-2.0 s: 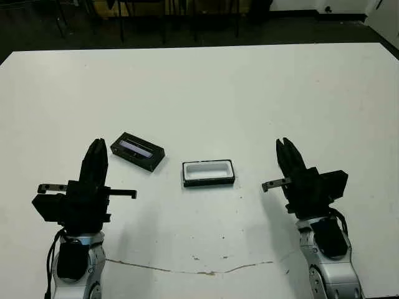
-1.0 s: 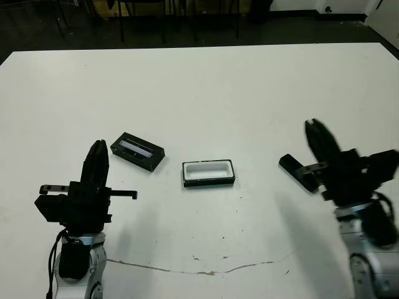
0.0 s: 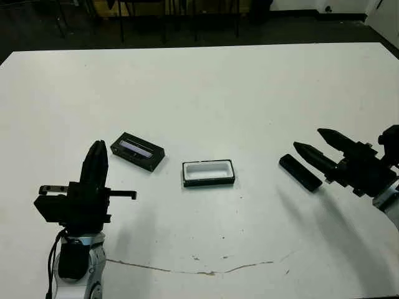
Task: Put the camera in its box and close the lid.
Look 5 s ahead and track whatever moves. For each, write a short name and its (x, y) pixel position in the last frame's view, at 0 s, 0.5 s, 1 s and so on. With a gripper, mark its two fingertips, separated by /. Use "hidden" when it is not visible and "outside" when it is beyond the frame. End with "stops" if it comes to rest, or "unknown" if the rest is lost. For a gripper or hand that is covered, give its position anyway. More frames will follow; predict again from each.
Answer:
black pocket camera: (300, 173) (300, 173) (300, 173) (300, 173) (300, 173) (299, 172) (300, 165) (294, 136) (249, 121) (222, 138) (217, 151)
right gripper: (294, 143)/(317, 130) (289, 157)/(323, 140) (286, 178)/(320, 159) (288, 181)/(320, 166) (291, 179)/(313, 168) (297, 180)/(310, 169) (301, 174)/(312, 163) (297, 151)/(309, 138) (257, 135)/(264, 117) (229, 146)/(230, 128) (225, 157)/(225, 140)

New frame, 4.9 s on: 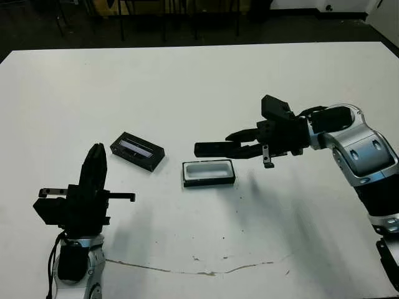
black pocket camera: (218, 149) (216, 156) (214, 162) (212, 168) (209, 169) stops
left gripper: (96, 144)/(102, 143) (97, 144)/(103, 144) (98, 144)/(103, 144) (99, 145)/(104, 144) (100, 145)/(105, 144) (100, 145)/(106, 145) (100, 146)/(106, 145) (99, 144)/(105, 143) (107, 135)/(112, 136) (129, 120)/(133, 124) (151, 105)/(155, 112)
right gripper: (225, 156)/(225, 139) (224, 161)/(223, 145) (223, 167)/(221, 152) (221, 172)/(219, 157) (217, 173)/(214, 159) (212, 172)/(210, 155) (218, 156)/(219, 130) (230, 130)/(244, 94) (233, 127)/(255, 98) (238, 133)/(252, 114) (243, 138)/(248, 131)

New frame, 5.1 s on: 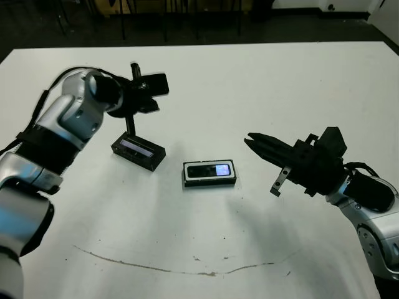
black box lid: (138, 152) (134, 155) (129, 159) (124, 161) (114, 161) (110, 161) stops
left gripper: (155, 102)/(159, 110) (153, 122)/(156, 129) (150, 143)/(152, 148) (146, 162)/(147, 165) (134, 173)/(136, 176) (143, 164)/(144, 168) (165, 143)/(167, 147) (121, 129)/(126, 130) (96, 127)/(117, 128) (85, 132)/(128, 132) (82, 140)/(131, 136)
right gripper: (244, 140)/(247, 134) (244, 140)/(248, 134) (244, 140)/(248, 135) (245, 141)/(248, 135) (245, 142)/(249, 137) (246, 142)/(249, 138) (246, 143)/(249, 138) (246, 144)/(249, 139) (245, 148)/(249, 143) stops

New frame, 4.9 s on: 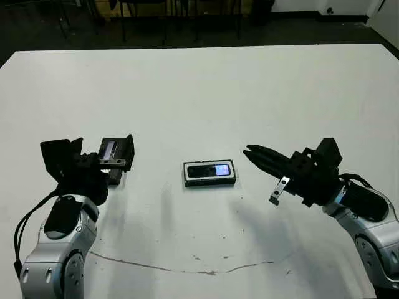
black box lid: (110, 161) (110, 161) (110, 161) (110, 161) (110, 161) (110, 161) (110, 161) (113, 159) (136, 145) (160, 132) (173, 135)
left gripper: (82, 138)/(131, 134) (84, 150)/(130, 146) (85, 156)/(130, 152) (86, 161)/(129, 157) (87, 163)/(129, 161) (88, 166)/(128, 165) (90, 168)/(125, 168) (95, 165)/(125, 167) (117, 144)/(141, 159) (140, 123)/(158, 152) (155, 125)/(170, 154)
right gripper: (243, 151)/(247, 146) (244, 150)/(247, 145) (244, 150)/(248, 145) (244, 151)/(248, 146) (245, 151)/(249, 146) (245, 151)/(249, 146) (246, 151)/(249, 146) (246, 151)/(250, 146) (248, 150)/(251, 145) (249, 149)/(253, 145) (256, 145)/(260, 140)

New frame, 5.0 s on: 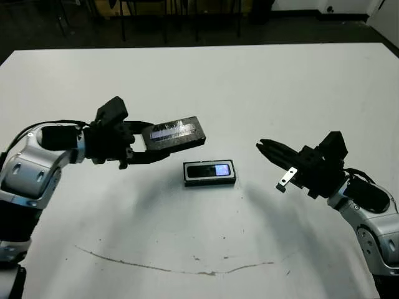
black box lid: (173, 135) (183, 143) (190, 158) (194, 163) (196, 166) (196, 166) (195, 168) (198, 169) (206, 169) (213, 170) (215, 170)
left gripper: (155, 125)/(170, 154) (165, 133)/(178, 159) (171, 146)/(184, 170) (177, 153)/(187, 179) (180, 157)/(188, 184) (180, 157)/(188, 184) (178, 159)/(186, 187) (180, 158)/(188, 187) (188, 157)/(195, 187) (196, 157)/(202, 186) (198, 157)/(204, 187)

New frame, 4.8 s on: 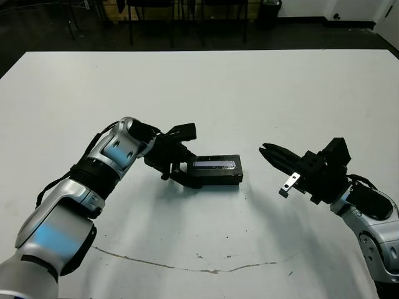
left gripper: (198, 158)/(203, 186) (199, 157)/(205, 187) (200, 156)/(208, 188) (193, 155)/(201, 189) (174, 155)/(182, 191) (155, 154)/(163, 193) (157, 147)/(167, 178) (191, 130)/(203, 138) (212, 153)/(217, 155) (213, 159)/(217, 161) (203, 156)/(207, 158)
right gripper: (259, 148)/(262, 144) (258, 149)/(262, 145) (257, 150)/(261, 145) (257, 150)/(261, 146) (257, 150)/(261, 145) (257, 149)/(261, 145) (259, 147)/(262, 143) (263, 144)/(267, 140) stops

